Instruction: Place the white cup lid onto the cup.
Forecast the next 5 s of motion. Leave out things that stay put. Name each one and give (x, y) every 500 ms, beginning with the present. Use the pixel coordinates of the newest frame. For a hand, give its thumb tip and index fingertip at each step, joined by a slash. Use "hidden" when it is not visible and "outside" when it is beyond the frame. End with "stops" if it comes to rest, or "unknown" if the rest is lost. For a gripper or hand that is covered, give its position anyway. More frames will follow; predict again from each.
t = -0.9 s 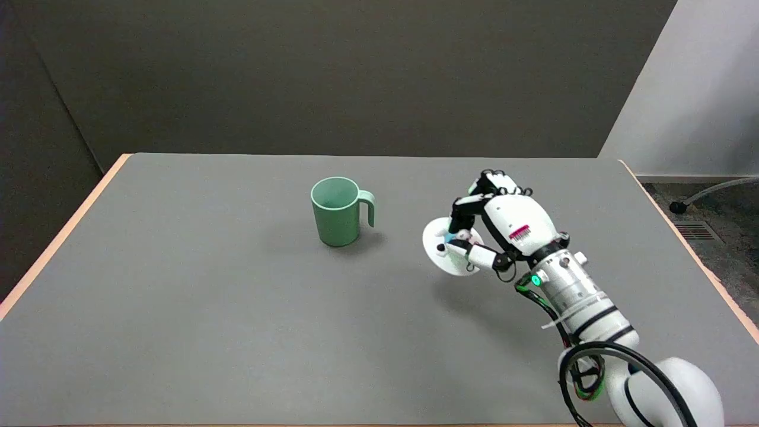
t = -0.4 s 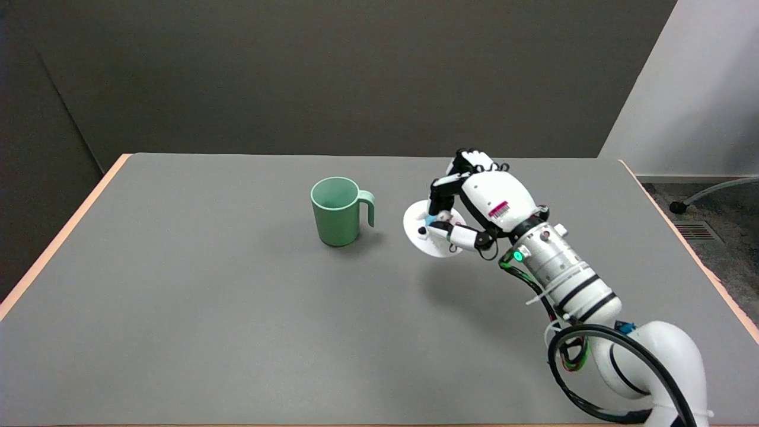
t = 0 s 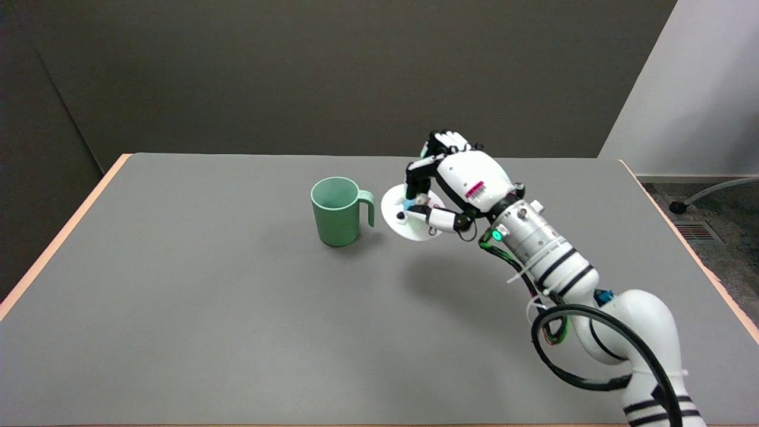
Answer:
white cup lid: (413, 212) (385, 193) (369, 186) (353, 179) (336, 176) (326, 178) (327, 182) (332, 185) stops
white five-fingered robot hand: (406, 211)/(410, 197) (379, 193)/(382, 179) (362, 185)/(365, 172) (345, 177)/(347, 164) (328, 173)/(329, 160) (318, 175)/(319, 162) (319, 180)/(320, 167) (324, 182)/(324, 170) (329, 184)/(329, 173) (331, 181)/(321, 162) (332, 173)/(309, 137)

